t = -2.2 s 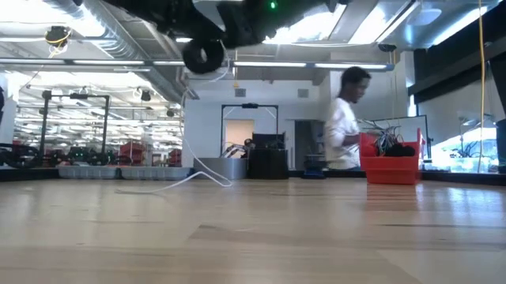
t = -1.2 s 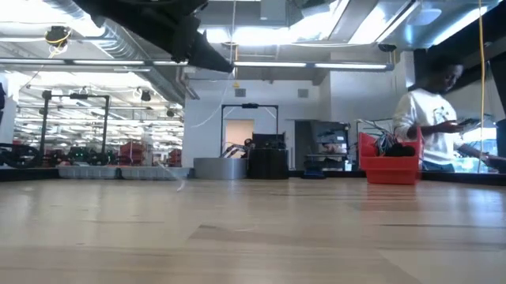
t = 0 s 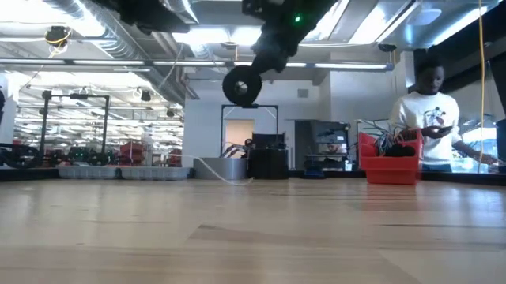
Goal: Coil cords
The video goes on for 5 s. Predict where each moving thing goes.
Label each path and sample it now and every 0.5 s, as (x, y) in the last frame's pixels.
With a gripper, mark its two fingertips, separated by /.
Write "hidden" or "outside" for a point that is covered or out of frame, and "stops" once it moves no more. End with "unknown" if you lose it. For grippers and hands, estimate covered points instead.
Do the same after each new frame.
black spool: (242, 85) hidden hidden hidden hidden (247, 47) hidden hidden hidden (214, 2) (215, 2)
white cord: (166, 155) (189, 143) (211, 131) (234, 120) (223, 131) (212, 139) (200, 135) (187, 132) (181, 120) (171, 107) (125, 112)
robot's left gripper: (187, 28)/(187, 28) (222, 33)/(222, 33) (230, 64)/(230, 64) (230, 76)/(230, 76) (214, 88)/(214, 88) (205, 70)/(205, 70) (219, 49)/(219, 48) (222, 50)/(222, 50) (224, 64)/(224, 64) (205, 61)/(205, 61) (194, 73)/(194, 73)
robot's right gripper: (252, 77)/(252, 76) (217, 47)/(217, 47) outside outside outside (251, 51)/(251, 50) (239, 80)/(239, 80) (213, 25)/(213, 25) outside outside outside

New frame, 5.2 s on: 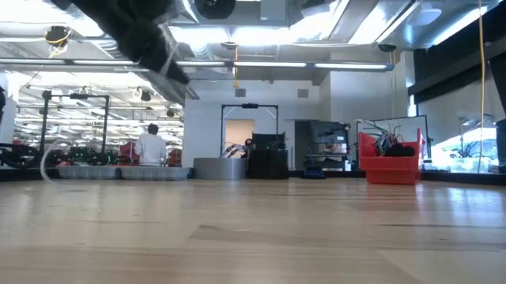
white cord: (107, 114) (101, 108) (95, 102) (89, 94) (86, 92) (97, 114) (136, 151) (166, 164) (195, 176) (207, 181) (207, 181)
robot's left gripper: (187, 80)/(187, 81) (160, 71)/(160, 71) (129, 95)/(131, 97) (166, 68)/(158, 64) (169, 69)/(163, 66) (152, 110)/(154, 111) (139, 114)/(142, 119) (197, 48)/(196, 44) (215, 53)/(214, 50) (217, 54)/(217, 51) (235, 71)/(237, 68)
robot's right gripper: outside outside outside outside outside outside outside outside (218, 14)/(218, 14) outside outside

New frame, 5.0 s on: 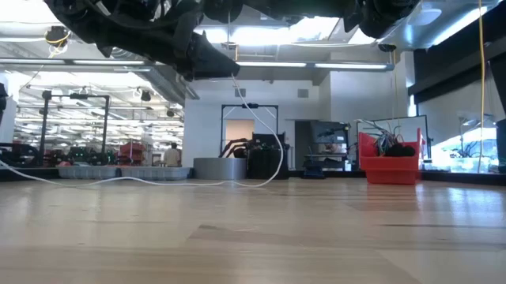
black spool: (222, 5) (220, 5) (217, 15) (214, 49) (216, 53) (217, 49) (218, 41) (220, 32) (219, 16) (219, 1) hidden
white cord: (207, 181) (193, 181) (179, 180) (164, 181) (182, 180) (191, 177) (191, 177) (191, 177) (188, 176) (186, 175) (166, 160)
robot's left gripper: (235, 71)/(237, 68) (238, 77)/(238, 76) (193, 66)/(193, 66) (176, 33)/(176, 33) (200, 19)/(200, 19) (225, 22)/(225, 21) (225, 20)/(225, 20) (227, 16)/(227, 16) (235, 48)/(235, 48) (235, 52)/(235, 52) (233, 56)/(233, 56)
robot's right gripper: outside outside (230, 2)/(230, 2) (230, 47)/(230, 47) (231, 52)/(232, 52) (231, 49)/(231, 49) (245, 51)/(245, 51) (232, 37)/(232, 37) (226, 30)/(226, 30) outside outside

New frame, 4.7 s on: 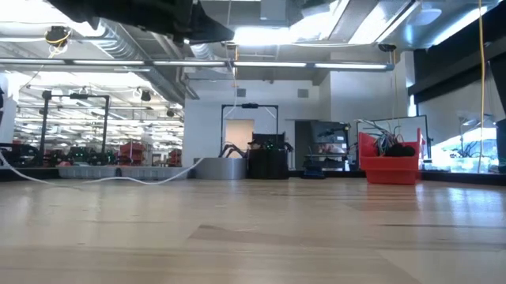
black spool: hidden hidden hidden hidden (227, 10) (220, 15) (217, 27) (203, 54) (200, 39) (204, 19) (207, 10)
white cord: (183, 169) (154, 154) (150, 142) (144, 143) (132, 136) (128, 133) (133, 140) (149, 144) (166, 142) (180, 139) (191, 138)
robot's left gripper: (234, 53)/(234, 53) (233, 58)/(233, 58) (233, 60)/(233, 60) (207, 49)/(208, 49) (166, 16)/(166, 16) (163, 30)/(163, 30) (164, 26)/(164, 26) (189, 17)/(189, 17) (216, 45)/(216, 45) (220, 42)/(220, 42) (223, 33)/(224, 33)
robot's right gripper: outside outside outside outside (243, 16)/(243, 16) outside (253, 39)/(253, 39) (228, 73)/(228, 73) (207, 43)/(208, 43) (216, 15)/(216, 15) (206, 17)/(207, 17)

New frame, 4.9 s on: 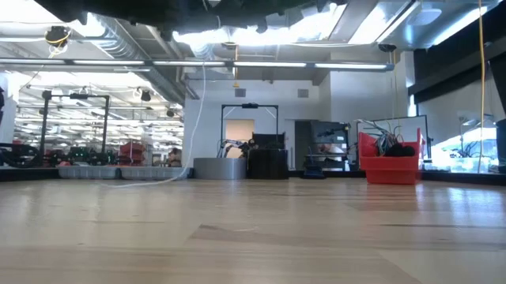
black spool: (207, 11) (207, 6) (207, 2) hidden hidden hidden hidden hidden hidden hidden (207, 73)
white cord: (191, 138) (191, 138) (191, 138) (198, 116) (221, 106) (233, 113) (233, 115) (232, 114) (212, 110) (161, 101) (111, 91)
robot's left gripper: (223, 27)/(223, 27) (220, 51)/(220, 51) (220, 53)/(220, 53) (220, 43)/(221, 43) (217, 55)/(219, 55) (228, 37)/(231, 32) (240, 55)/(245, 52) (245, 60)/(245, 59) (207, 75)/(207, 75) (168, 39)/(168, 39) (179, 20)/(179, 20)
robot's right gripper: (206, 16)/(206, 16) (211, 6)/(211, 7) outside outside outside outside outside outside outside (235, 36)/(235, 36) (223, 70)/(224, 70)

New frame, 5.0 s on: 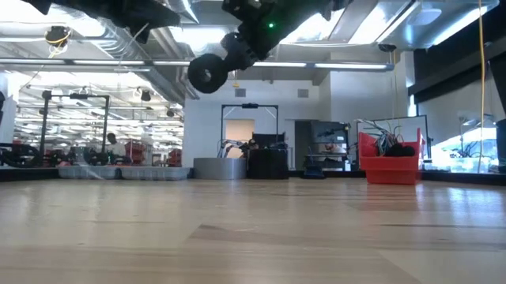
black spool: (207, 73) (196, 64) (197, 41) (213, 20) (217, 46) (217, 51) (210, 25) (207, 15) (207, 15) (207, 32) (215, 55)
white cord: (111, 91) (171, 110) (178, 114) (180, 112) (204, 134) (209, 144) (184, 136) (174, 133) (174, 133) (151, 131) (135, 130)
robot's left gripper: (179, 20)/(179, 20) (206, 34)/(206, 34) (215, 47)/(215, 47) (185, 81)/(185, 81) (164, 100)/(163, 102) (184, 71)/(184, 71) (204, 79)/(203, 80) (197, 78)/(196, 78) (196, 82)/(196, 82) (172, 62)/(172, 62) (170, 41)/(170, 41)
robot's right gripper: (223, 70)/(224, 70) (213, 64)/(213, 64) (210, 38)/(210, 38) (228, 24)/(228, 24) (231, 38)/(231, 38) (228, 40)/(229, 40) (222, 21)/(222, 22) (222, 22)/(222, 23) (222, 22)/(222, 23) (220, 29)/(220, 29) (235, 66)/(235, 66)

